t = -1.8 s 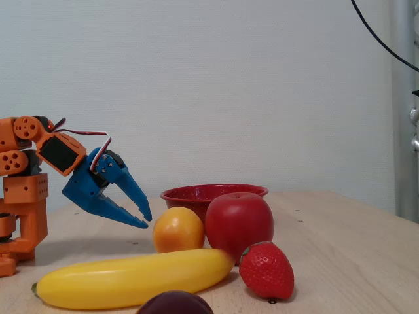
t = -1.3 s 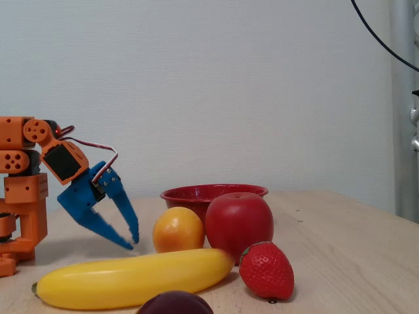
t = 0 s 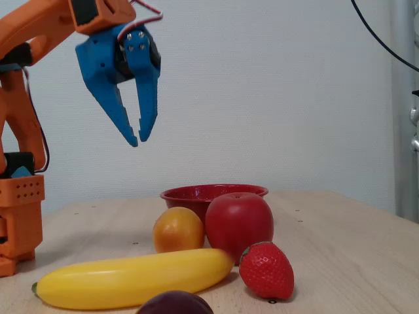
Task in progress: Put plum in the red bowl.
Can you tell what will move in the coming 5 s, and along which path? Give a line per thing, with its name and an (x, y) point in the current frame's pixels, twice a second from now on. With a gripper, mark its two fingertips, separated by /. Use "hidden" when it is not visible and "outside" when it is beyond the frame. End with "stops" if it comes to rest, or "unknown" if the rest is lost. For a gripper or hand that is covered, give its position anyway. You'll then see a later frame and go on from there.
blue robot gripper: (136, 145)/(143, 141) (114, 182)/(184, 163) (94, 239)/(226, 183) (75, 294)/(239, 223) (67, 313)/(243, 274) (91, 313)/(267, 302) (110, 313)/(285, 305) (111, 313)/(287, 302) (110, 313)/(277, 306) (110, 313)/(262, 313) (110, 313)/(242, 313)

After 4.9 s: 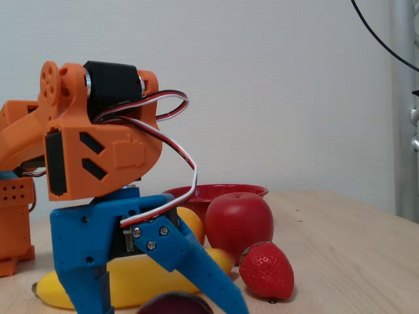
dark purple plum: (175, 313) (166, 313) (163, 287) (171, 154) (176, 101) (176, 113) (201, 166) (209, 197) (201, 202) (196, 203) (197, 203)
blue robot gripper: (110, 313)/(248, 313) (108, 313)/(223, 313) (112, 294)/(219, 289) (141, 188)/(227, 158) (159, 130)/(213, 96) (168, 135)/(200, 105) (190, 182)/(220, 163) (196, 204)/(230, 190) (198, 174)/(219, 161) (182, 139)/(186, 133) (165, 162)/(169, 154)

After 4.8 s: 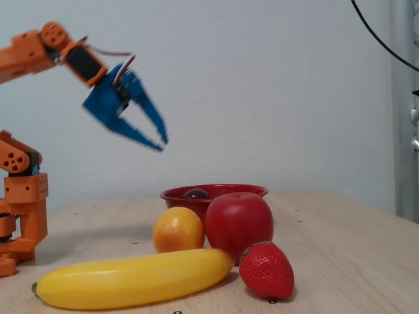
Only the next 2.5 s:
blue robot gripper: (162, 150)/(166, 143) (170, 179)/(172, 171) (158, 212)/(161, 204) (148, 226)/(151, 219) stops

